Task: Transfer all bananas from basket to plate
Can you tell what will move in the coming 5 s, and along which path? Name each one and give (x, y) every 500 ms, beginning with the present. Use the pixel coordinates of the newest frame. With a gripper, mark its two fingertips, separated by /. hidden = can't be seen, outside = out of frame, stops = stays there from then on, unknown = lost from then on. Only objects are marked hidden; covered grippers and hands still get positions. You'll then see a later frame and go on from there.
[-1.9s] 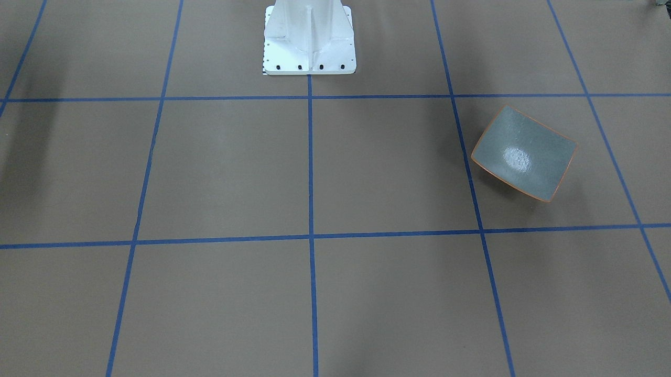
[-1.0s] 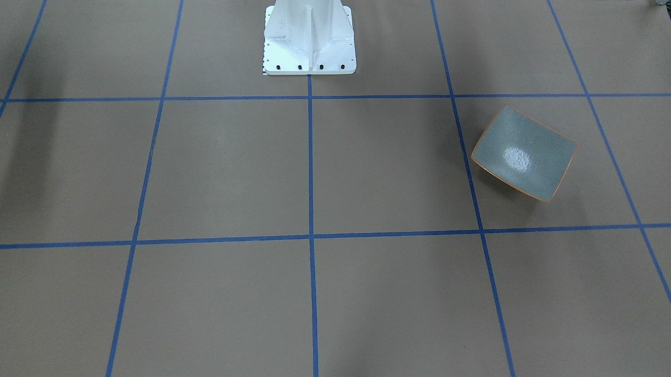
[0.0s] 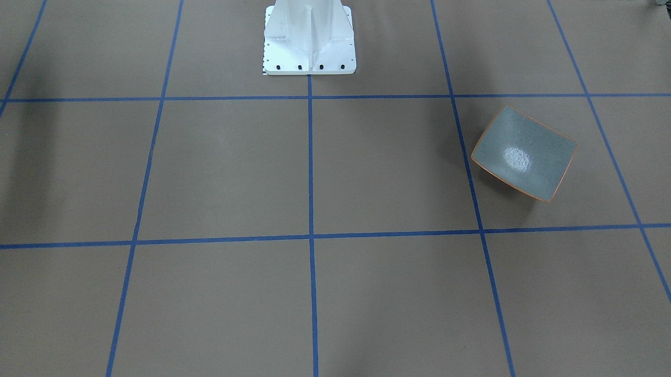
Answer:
robot's left gripper: outside outside outside outside outside outside outside outside outside outside (649, 139)/(605, 115)
robot's right gripper: outside outside outside outside outside outside outside outside outside outside (28, 188)/(10, 190)

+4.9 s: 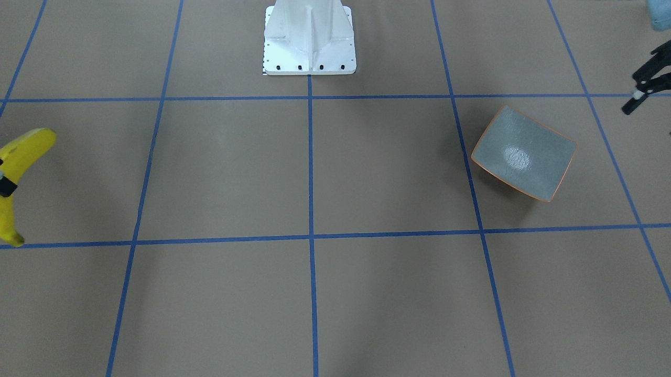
yellow banana: (13, 180) (120, 162) (207, 142) (258, 119) (302, 98) (315, 90) (332, 88) (372, 100) (413, 113) (457, 127) (503, 142)
robot's left gripper: (668, 137)/(622, 114) (536, 138)/(498, 110) (410, 115)/(374, 85) (360, 88)/(328, 53) (341, 73)/(311, 35) (335, 71)/(307, 35) (323, 60)/(309, 42) (334, 68)/(321, 52) (396, 90)/(383, 79) (463, 108)/(450, 101) (499, 123)/(486, 118)
robot's right gripper: (13, 190)/outside (132, 176)/(116, 175) (226, 142)/(209, 144) (286, 109)/(269, 117) (315, 93)/(299, 101) (329, 82)/(312, 91) (334, 77)/(317, 87) (330, 71)/(294, 94) (269, 118)/(230, 133) (176, 163)/(130, 170) (73, 176)/(20, 187)

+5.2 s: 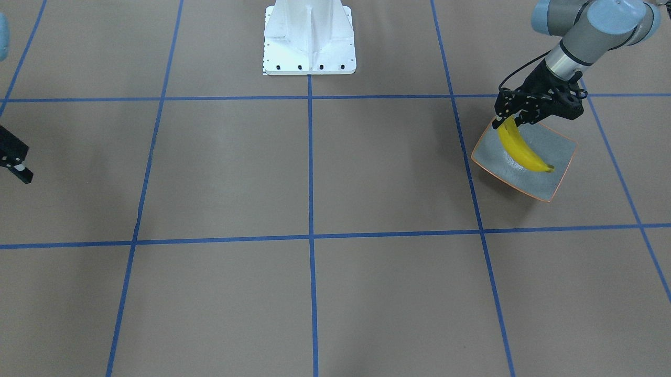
robot's left gripper: (507, 131)/(494, 127) (518, 141)/(503, 137) (546, 135)/(516, 123) (561, 128)/(529, 112) stops
robot's right gripper: (31, 178)/outside outside outside outside outside outside outside outside outside outside outside

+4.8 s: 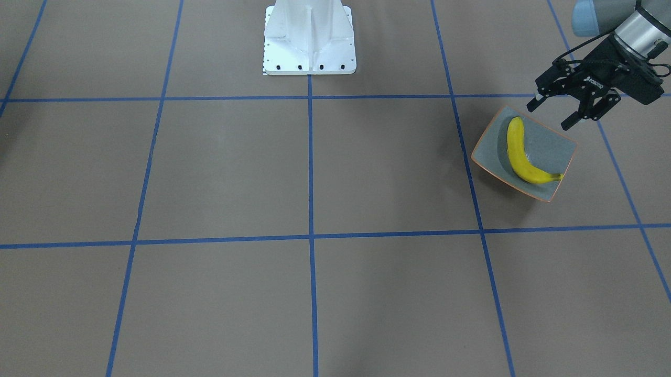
yellow banana: hidden hidden hidden (8, 183) (118, 168) (208, 138) (266, 102) (276, 90) (286, 78) (295, 66) (319, 78)
robot's left gripper: (561, 128)/(529, 111) (560, 128)/(528, 111) (555, 131)/(523, 113) (509, 133)/(478, 110) (412, 128)/(381, 101) (362, 109)/(330, 77) (335, 87)/(305, 50) (320, 75)/(293, 36) (310, 65)/(286, 27) (294, 51)/(283, 31) (302, 57)/(292, 40)
robot's right gripper: outside outside outside (2, 200)/outside (128, 184)/(112, 183) (219, 147)/(205, 150) (280, 104)/(265, 112) (304, 77)/(289, 88) (309, 68)/(294, 79) (310, 65)/(296, 77) (310, 55)/(276, 85)

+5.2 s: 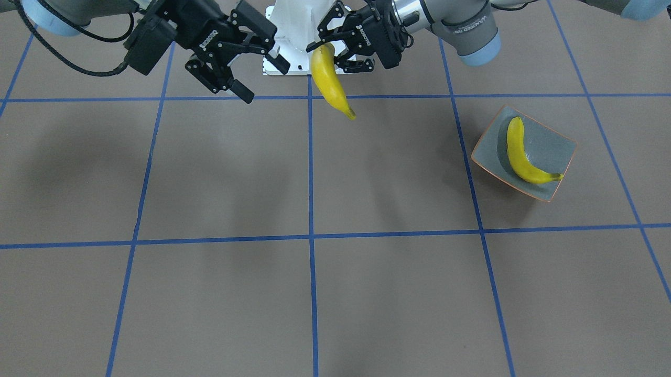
yellow banana: (329, 83) (407, 115) (459, 126) (508, 135) (509, 144) (510, 153) stops
robot's left gripper: (319, 67)/(308, 51) (391, 102)/(380, 90) (455, 118)/(443, 110) (490, 124)/(478, 118) (504, 134)/(490, 129) (520, 136)/(490, 125) (532, 131)/(502, 114) (530, 129)/(500, 111) stops
robot's right gripper: (291, 71)/(257, 99) (218, 141)/(180, 153) (124, 175)/(78, 181) (20, 177)/outside outside outside outside outside outside outside outside

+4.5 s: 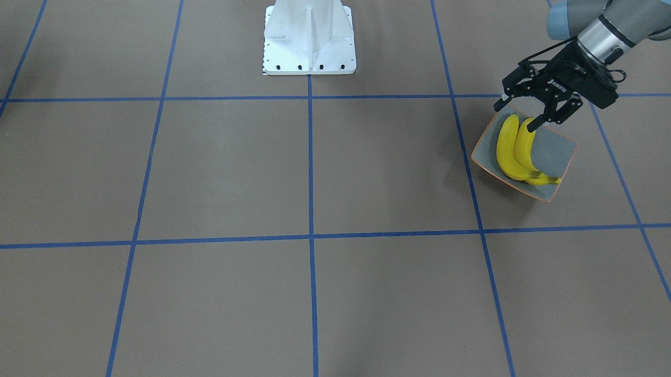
yellow banana: hidden hidden hidden hidden hidden hidden hidden hidden hidden (116, 203) (190, 161)
robot's left gripper: (526, 130)/(496, 111) (527, 131)/(496, 111) (527, 131)/(496, 111) (526, 131)/(496, 111) (526, 131)/(496, 111) (526, 130)/(495, 111) (517, 133)/(486, 114) (486, 137)/(456, 115) (442, 137)/(411, 111) (375, 132)/(343, 102) (338, 115)/(306, 79)
robot's right gripper: outside outside outside outside outside outside outside outside outside (127, 198)/(110, 195) (226, 152)/(207, 154)

